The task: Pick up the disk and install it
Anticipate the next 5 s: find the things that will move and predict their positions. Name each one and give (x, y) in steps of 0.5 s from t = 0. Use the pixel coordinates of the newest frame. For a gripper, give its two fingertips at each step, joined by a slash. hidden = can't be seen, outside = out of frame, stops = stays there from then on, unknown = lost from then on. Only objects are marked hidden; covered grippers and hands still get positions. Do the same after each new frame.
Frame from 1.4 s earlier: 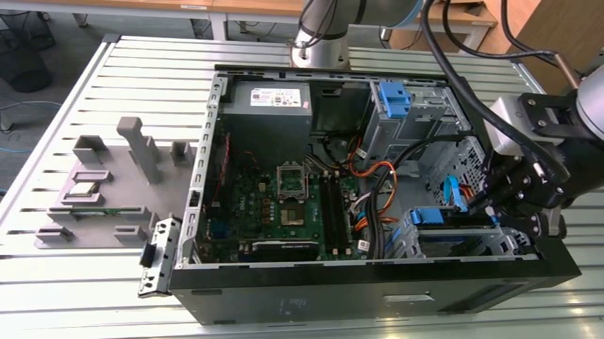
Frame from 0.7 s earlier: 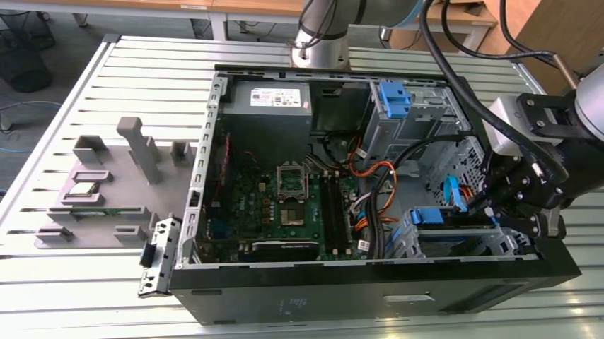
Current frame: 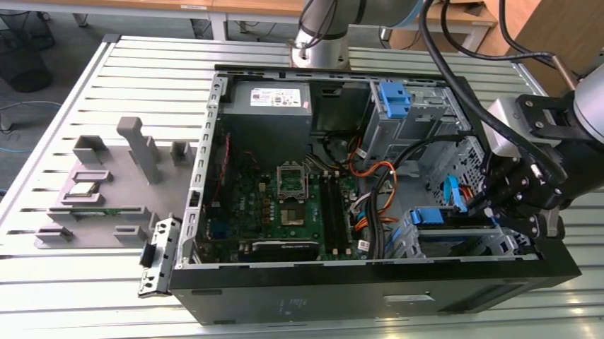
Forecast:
gripper: (479, 207)/(480, 213) (479, 207)/(480, 213) (479, 207)/(480, 213) (478, 208)/(480, 214) (478, 208)/(479, 214) (477, 209)/(479, 214) (477, 209)/(479, 215) (476, 204)/(480, 220) (478, 201)/(483, 216) (483, 194)/(488, 210) (484, 194)/(488, 210)

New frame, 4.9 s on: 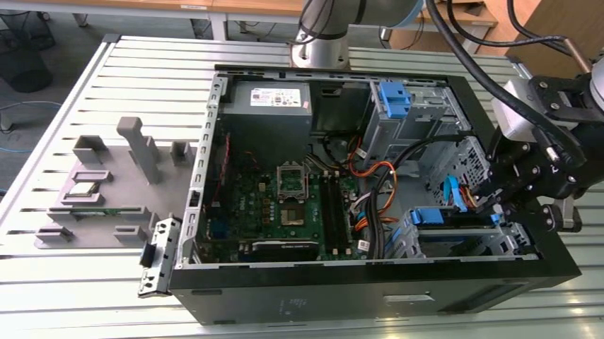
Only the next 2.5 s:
gripper: (483, 194)/(488, 210) (484, 194)/(488, 210) (486, 201)/(486, 202) (486, 202)/(486, 202) (485, 201)/(485, 201) (482, 198)/(482, 199)

